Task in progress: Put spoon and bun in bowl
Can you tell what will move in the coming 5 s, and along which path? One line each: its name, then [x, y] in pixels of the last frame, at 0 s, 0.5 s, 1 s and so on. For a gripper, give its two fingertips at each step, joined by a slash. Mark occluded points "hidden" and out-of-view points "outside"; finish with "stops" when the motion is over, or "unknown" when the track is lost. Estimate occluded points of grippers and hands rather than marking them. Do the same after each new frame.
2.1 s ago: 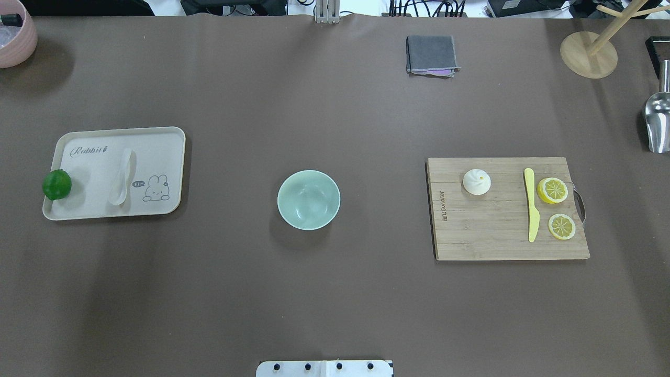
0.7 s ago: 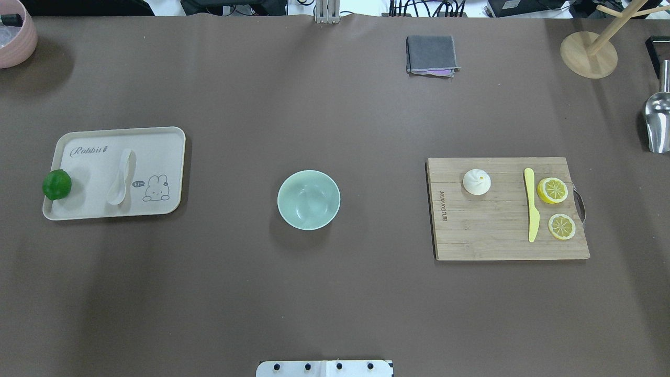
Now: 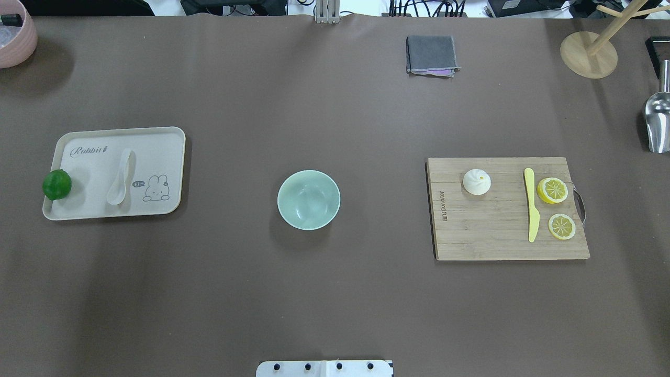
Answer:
white steamed bun: [476, 181] [476, 181] [476, 181] [476, 181] [476, 181] [476, 181] [476, 179] [476, 174] [451, 164] hidden hidden
robot's left gripper: outside outside outside outside/[32, 133] [72, 126]/[108, 133] [102, 134]/[137, 141] [102, 134]/[137, 141] [103, 133]/[139, 141] [98, 136]/[134, 144] [95, 140]/[131, 147] [96, 143]/[132, 150]
robot's right gripper: outside outside outside [637, 175]/outside [516, 178]/[552, 176] [478, 193]/[511, 189] [461, 191]/[490, 187] [471, 179]/[485, 178] [455, 166]/[463, 165] [373, 187]/[379, 187] [319, 206]/[325, 206]

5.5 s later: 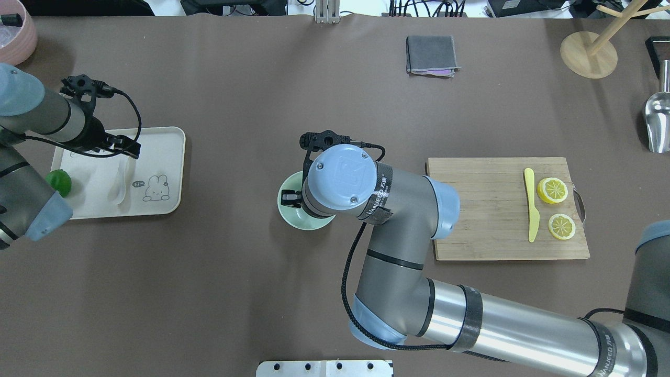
white soup spoon: [120, 180] [120, 182] [120, 184] [166, 173] [228, 172] [292, 187] [296, 192] stops
robot's left gripper: [102, 149]/[137, 156] [104, 160]/[136, 165] [124, 168]/[130, 169] [169, 154]/[175, 154] [257, 158]/[263, 158] [293, 170]/[302, 169] [237, 160]/[272, 157] [92, 120]/[129, 129] outside outside outside
robot's right gripper: [311, 204]/[316, 204] [295, 193]/[331, 196] [296, 185]/[338, 189] [345, 181]/[386, 185] [436, 171]/[478, 172] [482, 165]/[523, 162] [504, 161]/[545, 157] [590, 149]/[630, 141] outside outside outside

